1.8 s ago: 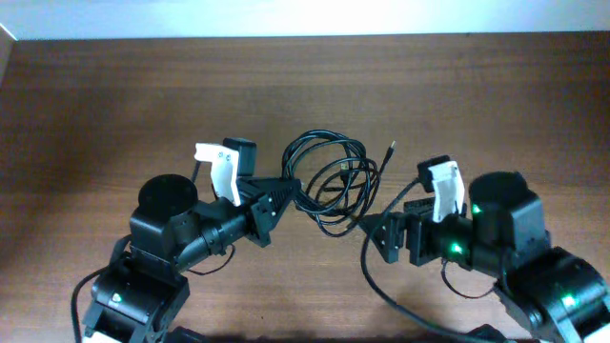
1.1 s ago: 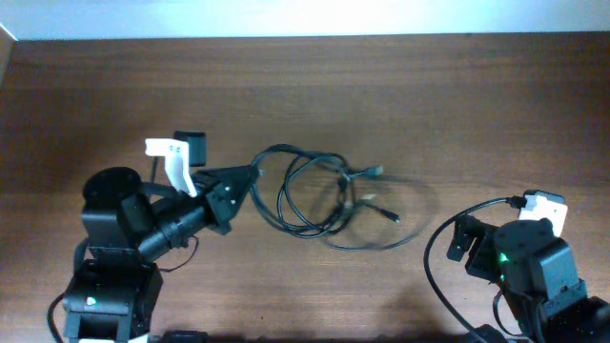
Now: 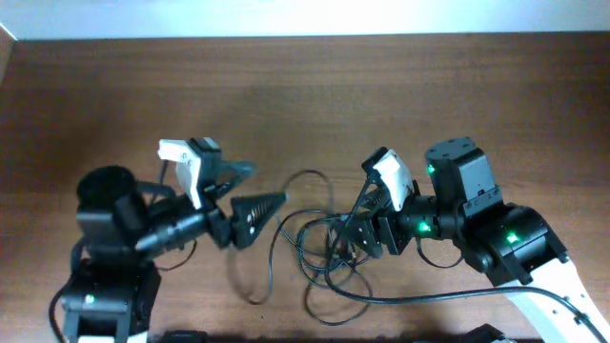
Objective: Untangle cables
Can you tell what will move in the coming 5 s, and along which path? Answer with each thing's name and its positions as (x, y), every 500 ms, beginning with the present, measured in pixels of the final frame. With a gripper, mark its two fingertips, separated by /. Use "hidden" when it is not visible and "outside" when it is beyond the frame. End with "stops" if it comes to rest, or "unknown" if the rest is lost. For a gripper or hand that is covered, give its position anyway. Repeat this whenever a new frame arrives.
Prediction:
thick black cable: (288, 238) (281, 245) (276, 250) (287, 230) (297, 197) (301, 212) (308, 233) (318, 217) (334, 189) (234, 105) (258, 155)
thin black cable: (322, 246) (326, 247) (330, 248) (332, 236) (329, 213) (319, 198) (319, 198) (319, 197) (319, 195) (315, 191) (309, 194)
thin black cable: (335, 271) (334, 267) (334, 265) (344, 255) (355, 242) (355, 248) (359, 250) (356, 251) (351, 253) (340, 251) (319, 258)
robot's left gripper: (261, 166)/(284, 198) (307, 200)/(324, 228) (309, 214)/(321, 228) (325, 227)/(325, 227) (318, 155)/(318, 155) (228, 176)/(277, 184) (312, 221)/(332, 239) (330, 222)/(330, 222) (299, 167)/(299, 167) (139, 57)/(139, 57) (192, 96)/(192, 96)
robot's right gripper: (337, 227)/(358, 203) (382, 233)/(411, 213) (390, 233)/(407, 221) (393, 240)/(410, 228) (388, 238)/(410, 225) (376, 241)/(402, 224) (388, 262)/(416, 237) (388, 264)/(419, 238) (399, 235)/(447, 222) (402, 242)/(452, 232) (383, 238)/(430, 228)

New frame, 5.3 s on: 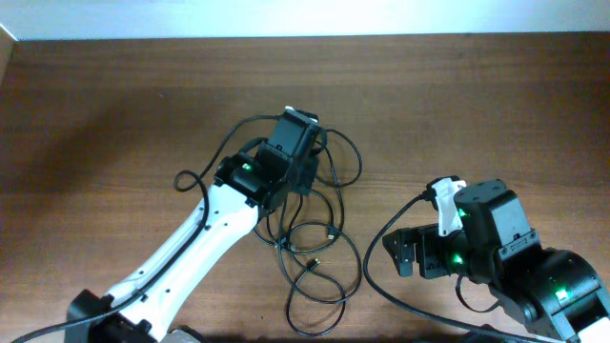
thick black cable: (316, 212) (316, 212) (316, 212) (315, 206) (282, 130) (153, 144) (66, 181) (61, 231) (92, 222) stops
robot's left gripper: (295, 161)/(296, 161) (249, 217)/(295, 223) (248, 204)/(281, 201) (268, 207)/(273, 207) (252, 81)/(252, 81) (102, 35)/(102, 35) outside outside (113, 173)/(155, 149) (283, 209)/(325, 227) (267, 243)/(312, 239)
robot's right gripper: (386, 241)/(432, 232) (386, 241)/(432, 232) (386, 241)/(432, 232) (386, 241)/(432, 232) (387, 244)/(434, 236) (387, 245)/(434, 236) (388, 247)/(434, 238) (382, 244)/(429, 236) (390, 249)/(435, 240) (394, 253)/(440, 243) (394, 252)/(440, 243)

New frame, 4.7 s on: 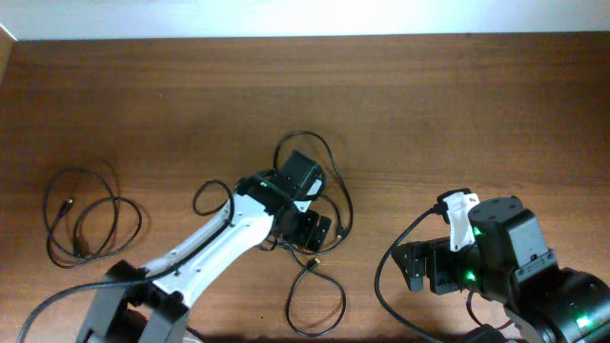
thin black cable: (305, 198) (305, 199) (308, 199) (316, 177) (173, 90) (131, 86) (122, 104) (114, 118) stops
thin black cable: (314, 261) (314, 261) (313, 260) (313, 257) (313, 257) (313, 257) (313, 257) (313, 258) (313, 262) (301, 177) (241, 118)
robot's left gripper: (280, 221)/(322, 237) (273, 245)/(304, 241) (287, 246)/(289, 246) (299, 194)/(299, 194) (116, 71)/(116, 71) (61, 95)/(61, 95) (107, 131)/(152, 119) (293, 202)/(327, 224) (324, 245)/(325, 246) (332, 166)/(332, 166) (186, 62)/(186, 62)

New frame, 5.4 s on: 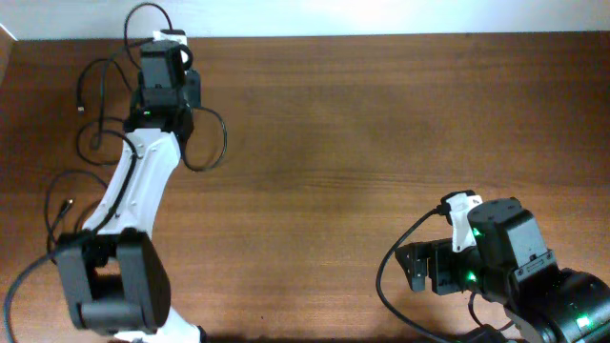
thin black cable: (176, 116) (194, 135) stops
robot's left gripper: (171, 73)/(171, 73) (172, 111)/(214, 117) (234, 135)/(276, 156) (295, 167)/(331, 198) (295, 167)/(331, 198) (295, 167)/(331, 198) (295, 167)/(331, 197) (293, 157)/(332, 191) (268, 163)/(312, 203) (250, 174)/(294, 212) (197, 196)/(246, 210)

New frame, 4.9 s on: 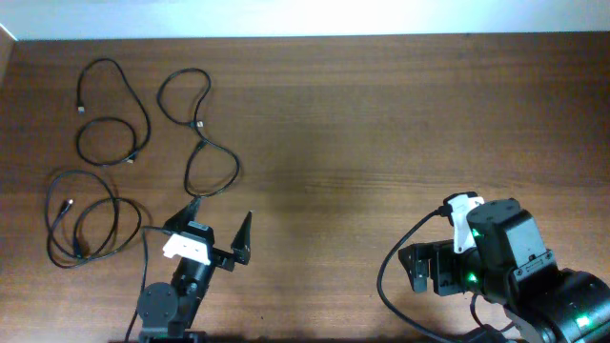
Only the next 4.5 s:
robot's left gripper: (202, 196)/(249, 212) (190, 205)/(239, 214) (173, 207)/(224, 209) stops
robot's right gripper: (401, 254)/(449, 247) (401, 254)/(449, 247) (401, 254)/(449, 247) (401, 254)/(449, 247) (401, 254)/(449, 247) (442, 226)/(496, 225) (415, 209)/(463, 193) (420, 213)/(467, 202) (431, 210)/(479, 202) (431, 210)/(479, 202)

